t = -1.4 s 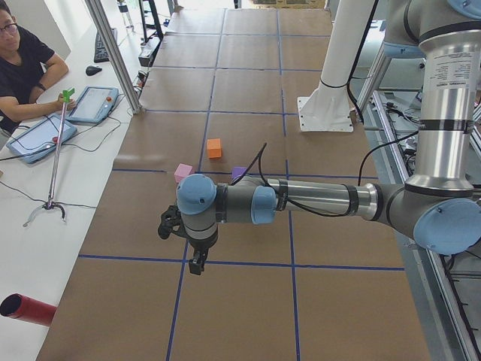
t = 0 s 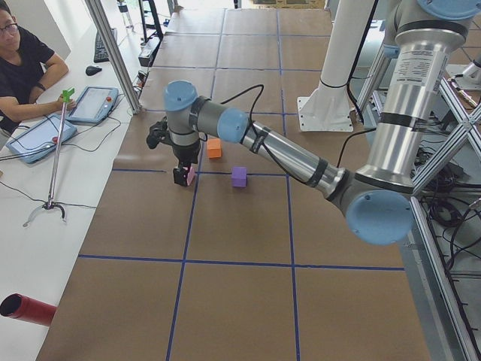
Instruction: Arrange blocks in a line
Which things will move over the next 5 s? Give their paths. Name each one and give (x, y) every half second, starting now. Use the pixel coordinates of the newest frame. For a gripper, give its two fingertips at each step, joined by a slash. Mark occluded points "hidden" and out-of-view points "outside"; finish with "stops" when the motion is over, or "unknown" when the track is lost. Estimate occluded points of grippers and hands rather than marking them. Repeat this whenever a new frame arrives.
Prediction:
black robot gripper: (180, 185)/(186, 178) (196, 157)/(196, 151) (208, 141)/(203, 136) (211, 146)/(207, 140) (214, 150)/(211, 144) (215, 154)/(213, 146) (214, 155)/(213, 147) (213, 156)/(213, 148) (211, 151)/(211, 144) (209, 146)/(209, 139) (208, 150)/(208, 143)

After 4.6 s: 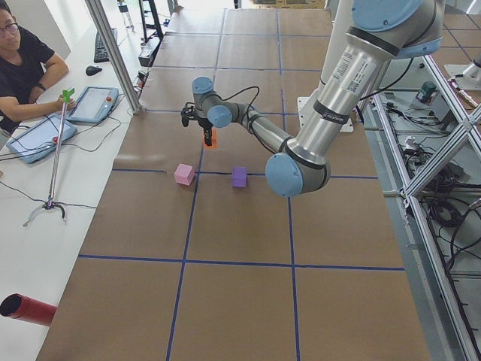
orange cube: (210, 138) (210, 145) (210, 151) (210, 158) (210, 165) (211, 173) (211, 176) (211, 176) hidden hidden hidden
black robot gripper: (208, 145)/(209, 138) (208, 152)/(207, 144) (207, 159)/(206, 151) (207, 166)/(205, 158) (207, 173)/(206, 165) (207, 180)/(206, 172) (206, 183)/(207, 174) (206, 184)/(207, 174) (201, 196)/(203, 187) (196, 221)/(199, 212) (191, 246)/(195, 237)

